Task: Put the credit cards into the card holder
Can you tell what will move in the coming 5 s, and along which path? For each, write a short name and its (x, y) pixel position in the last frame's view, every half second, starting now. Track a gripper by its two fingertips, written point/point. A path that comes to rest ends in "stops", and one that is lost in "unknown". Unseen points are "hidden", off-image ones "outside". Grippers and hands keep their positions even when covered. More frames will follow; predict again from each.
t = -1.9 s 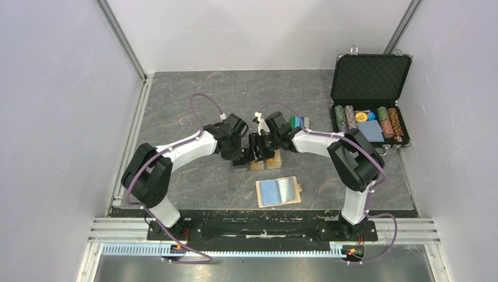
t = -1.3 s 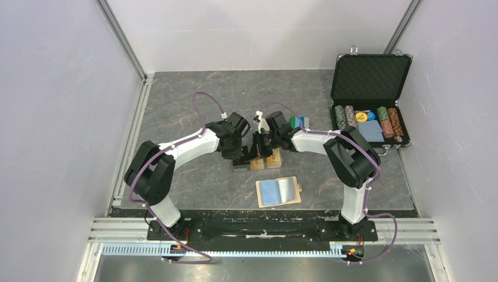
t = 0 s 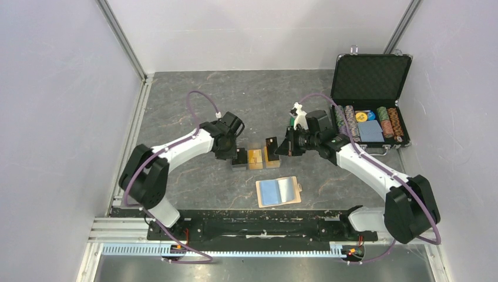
black credit card: (272, 149) (275, 154) (278, 161) (281, 172) (284, 183) (286, 189) (287, 190) (289, 189) (288, 191) (285, 192) (282, 192)
black credit card: (240, 157) (233, 150) (229, 146) hidden (229, 146) stops
clear tray with black and orange cards: (256, 158) (249, 151) (245, 147) stops
robot's left gripper: (227, 158)/(233, 158) (225, 153)/(225, 153) (217, 149)/(230, 147) (232, 157)/(243, 156) (252, 189)/(255, 189) (260, 191)/(261, 191) stops
robot's right gripper: (276, 152)/(276, 152) (280, 156)/(280, 156) (282, 164)/(282, 164) (285, 175)/(285, 175) (288, 188)/(288, 188) (289, 191)/(289, 191) (291, 191)/(291, 191) (293, 192)/(293, 192) (291, 195)/(291, 195) (288, 195)/(288, 195) (285, 195)/(285, 195)

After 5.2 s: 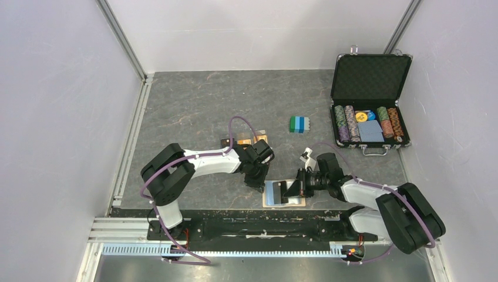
black credit card: (281, 192) (275, 195) (276, 194) (277, 194) (277, 194) (276, 194) (276, 194) (280, 195) (287, 196) (292, 195) (293, 193)
robot's left gripper: (263, 191)/(263, 191) (263, 191)/(263, 191) (263, 191)/(263, 191) (260, 184)/(267, 186) (267, 189)/(272, 189) (270, 189)/(273, 189) (271, 189)/(274, 189) (278, 187)/(281, 187) (282, 190)/(286, 190) (291, 190)/(297, 190) (296, 184)/(301, 183)
robot's right gripper: (284, 195)/(284, 195) (278, 198)/(279, 198) (275, 191)/(285, 191) (282, 193)/(288, 193) (282, 195)/(284, 195) (282, 196)/(283, 196) (282, 196)/(283, 196) (282, 196)/(283, 196) (284, 189)/(289, 189) (291, 175)/(300, 174) (292, 166)/(305, 165)

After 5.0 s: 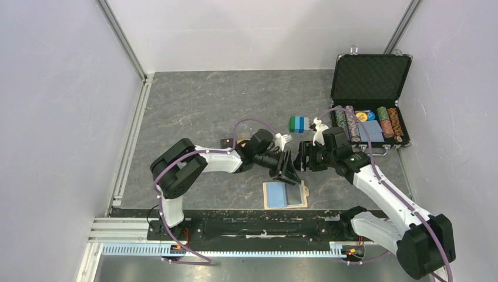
robot's left gripper: (295, 182)/(300, 181) (246, 144)/(250, 139) (211, 139)/(222, 135) (219, 148)/(224, 147) (218, 146)/(222, 146) (220, 151)/(222, 151) (220, 153)/(222, 153) stops
robot's right gripper: (292, 166)/(305, 165) (281, 159)/(294, 158) (252, 139)/(264, 138) (238, 145)/(250, 144) (234, 146)/(241, 145) (232, 144)/(232, 144) (232, 144)/(236, 144) (233, 148)/(233, 148) stops

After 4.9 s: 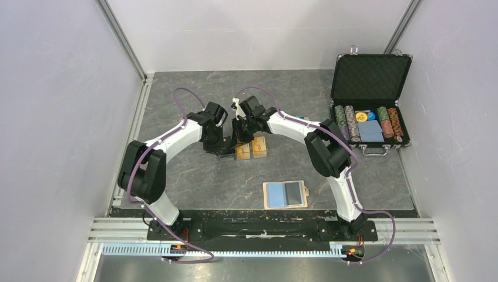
black credit card: (228, 146) (228, 146) (228, 146) (228, 146) (228, 146) (228, 146) (228, 146) (229, 146) (230, 146) (235, 147) (241, 147)

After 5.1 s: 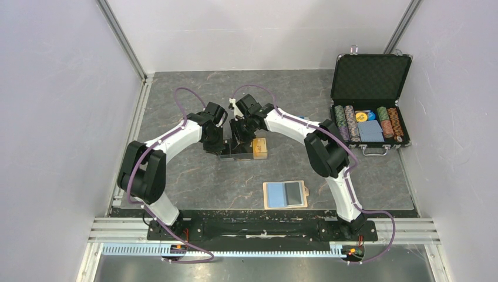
black credit card: (242, 147) (242, 147) (242, 147) (242, 147) (241, 145) (240, 143) (242, 136) (252, 129) (257, 131) (259, 131) (262, 133)
clear tray with black and orange cards: (244, 149) (244, 149) (244, 149) (244, 149) (244, 149) (244, 149) (242, 149) (235, 150) stops
robot's left gripper: (220, 154)/(220, 154) (220, 154)/(220, 154) (220, 154)/(220, 154) (220, 154)/(220, 154) (220, 154)/(220, 154) (220, 154)/(220, 154) (219, 154)/(219, 154) (204, 157)/(213, 155) (242, 141)/(250, 137) (260, 132)/(260, 132) (262, 136)/(262, 136)
robot's right gripper: (233, 147)/(237, 146) (228, 145)/(240, 142) (229, 150)/(236, 149) (231, 148)/(234, 148) (239, 147)/(241, 146) (246, 146)/(246, 145) (244, 134)/(244, 134) (256, 135)/(256, 135) (262, 134)/(262, 134) (262, 133)/(268, 134) (266, 135)/(268, 135)

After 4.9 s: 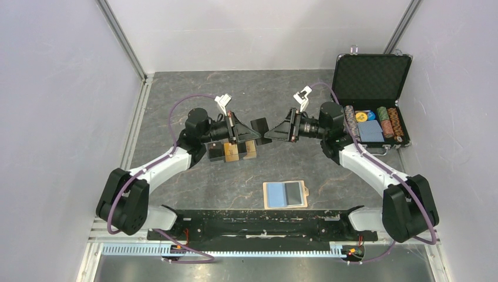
black credit card: (261, 131) (269, 142) (280, 161) (292, 185) (293, 193) (291, 193) (289, 193) stops
robot's left gripper: (261, 135)/(261, 135) (263, 141)/(264, 140) (256, 173)/(256, 173) (261, 192)/(261, 192) (263, 193)/(263, 193) (263, 194)/(263, 194) (263, 193)/(263, 193) (257, 192)/(257, 192) (262, 194)/(262, 194) stops
robot's right gripper: (266, 134)/(268, 135) (267, 136)/(267, 136) (284, 165)/(284, 165) (294, 186)/(294, 186) (295, 195)/(295, 195) (292, 193)/(292, 193) (290, 194)/(290, 194) (290, 194)/(290, 194) (287, 195)/(287, 195) (284, 195)/(284, 195) (279, 190)/(286, 191)

